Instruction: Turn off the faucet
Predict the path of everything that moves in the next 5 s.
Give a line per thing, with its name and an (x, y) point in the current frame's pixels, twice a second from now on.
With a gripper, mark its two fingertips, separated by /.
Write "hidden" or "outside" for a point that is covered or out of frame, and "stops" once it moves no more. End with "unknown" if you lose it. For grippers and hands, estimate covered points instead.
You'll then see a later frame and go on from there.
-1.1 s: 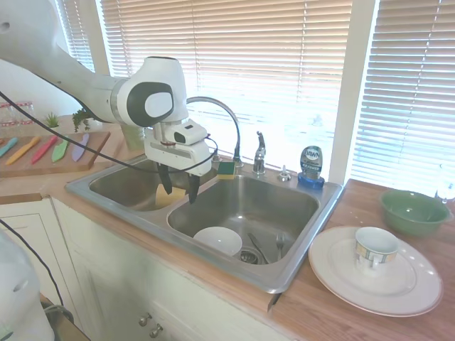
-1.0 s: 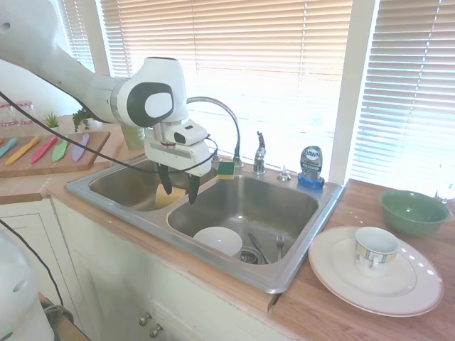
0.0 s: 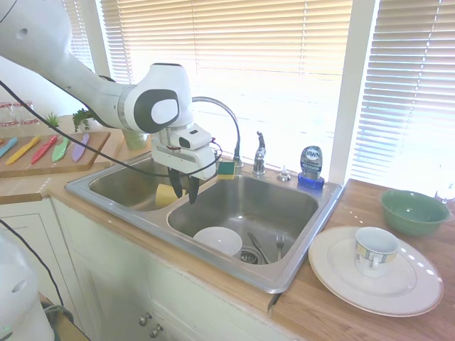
chrome faucet handle: (261, 143) (261, 143) (261, 143) (261, 143) (261, 143) (261, 143) (259, 148) (257, 153) stops
robot gripper: (180, 198)/(192, 204) (213, 168)/(218, 170) (242, 140)/(245, 141) (257, 129)/(259, 130) (259, 134)/(261, 134) (260, 138)/(262, 139) (259, 144)/(262, 145) (258, 158)/(260, 159) (257, 153)/(259, 153) (255, 147)/(257, 148) (248, 140)/(251, 141)

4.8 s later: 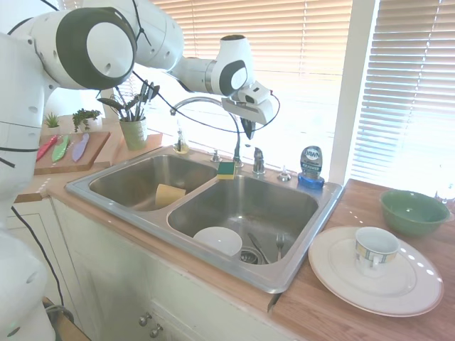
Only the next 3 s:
robot gripper: (249, 139)/(251, 139) (248, 143)/(250, 144) (244, 150)/(246, 151) (239, 158)/(241, 159) (225, 174)/(227, 175) (198, 190)/(201, 190) (168, 207)/(173, 209)

